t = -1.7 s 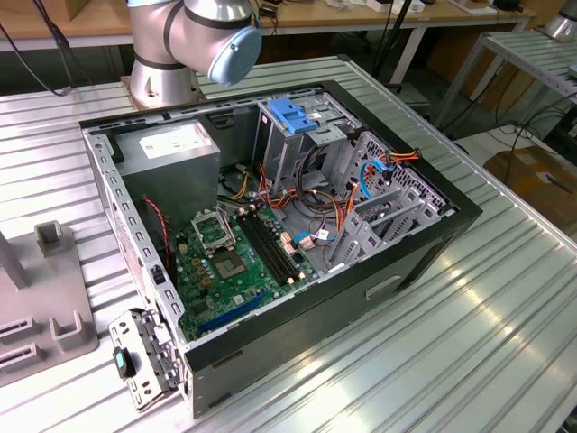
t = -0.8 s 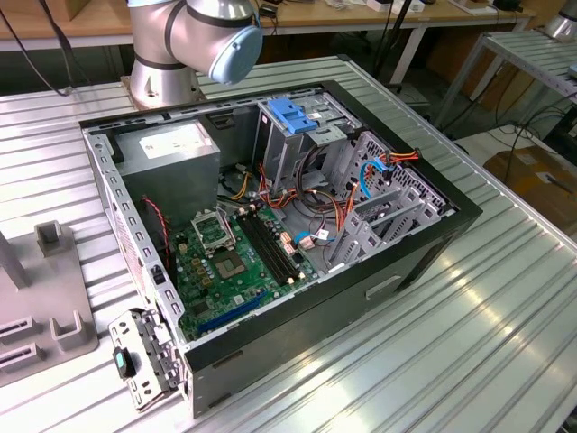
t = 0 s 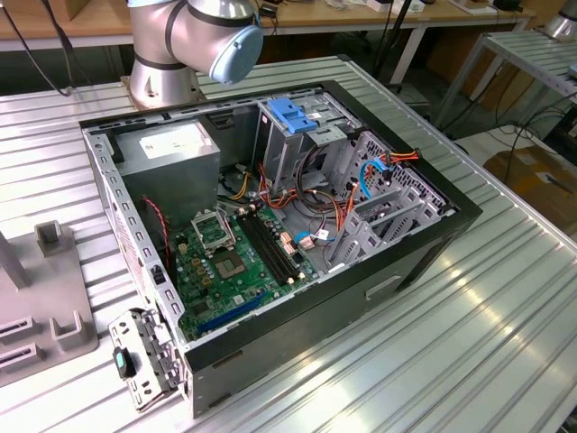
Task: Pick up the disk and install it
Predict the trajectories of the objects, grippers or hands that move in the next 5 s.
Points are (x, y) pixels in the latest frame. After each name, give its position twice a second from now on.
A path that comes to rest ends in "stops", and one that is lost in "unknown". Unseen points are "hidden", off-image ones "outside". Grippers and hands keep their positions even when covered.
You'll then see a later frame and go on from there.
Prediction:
hard disk in blue caddy: hidden hidden hidden (3, 142) (6, 132) (9, 122) (12, 112) (14, 107) (16, 103) stops

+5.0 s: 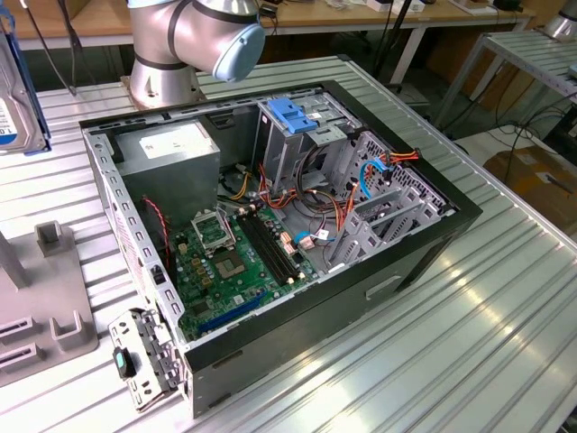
hard disk in blue caddy: (17, 98) (21, 91) (24, 87) (25, 85) (25, 84) (25, 83) (26, 82) (26, 80) stops

